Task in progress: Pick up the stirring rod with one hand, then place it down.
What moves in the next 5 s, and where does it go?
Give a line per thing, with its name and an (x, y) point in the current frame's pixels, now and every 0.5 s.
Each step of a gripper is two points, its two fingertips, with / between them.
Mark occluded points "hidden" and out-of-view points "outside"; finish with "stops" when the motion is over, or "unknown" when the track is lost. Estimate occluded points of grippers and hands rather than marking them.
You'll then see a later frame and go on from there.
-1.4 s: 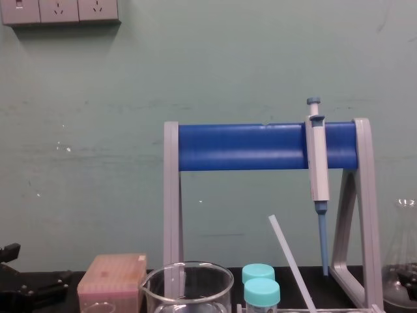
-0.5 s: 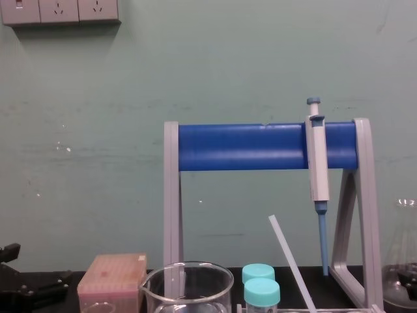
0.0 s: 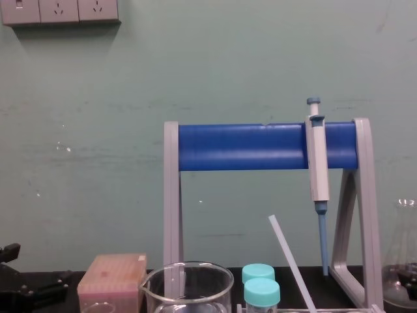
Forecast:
white translucent stirring rod: (309, 303) (309, 303) (309, 303) (309, 303) (309, 303) (309, 303) (309, 303) (309, 303) (309, 302) (319, 260) (346, 188)
right black gripper: (399, 277)/(416, 269) (371, 257)/(399, 249) (343, 237)/(381, 230) (310, 234)/(353, 224) (271, 255)/(310, 240) (253, 263)/(292, 244) (253, 263)/(287, 245) (262, 258)/(280, 249) (271, 254)/(277, 250) (291, 208)/(295, 205) (328, 135)/(332, 132)

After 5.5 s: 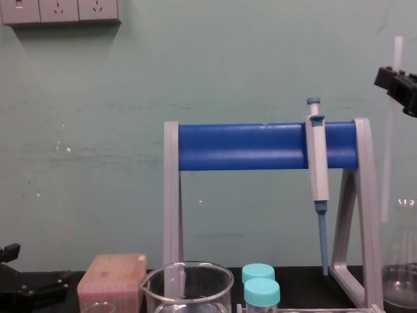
white translucent stirring rod: (392, 129) (392, 136) (392, 140) (391, 142) (389, 144) (385, 146) (382, 148) (371, 164) (351, 202) (339, 230) (333, 254)
right black gripper: (377, 78)/(381, 75) (377, 85)/(381, 82) (376, 90)/(381, 87) (374, 92)/(379, 88) (372, 94)/(377, 90) (369, 95)/(374, 92) (366, 96)/(370, 93) (354, 112)/(359, 109) (331, 150)/(336, 146) (318, 178)/(322, 174) (310, 200)/(315, 196)

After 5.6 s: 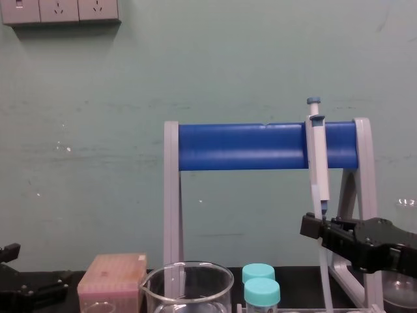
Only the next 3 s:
white translucent stirring rod: (326, 282) (323, 291) (320, 298) (318, 298) (313, 303) stops
right black gripper: (302, 226)/(306, 222) (297, 235)/(302, 231) (293, 243)/(299, 239) (290, 246)/(299, 238) (281, 248)/(302, 233) (323, 248)/(359, 231) (409, 295)/(416, 280)

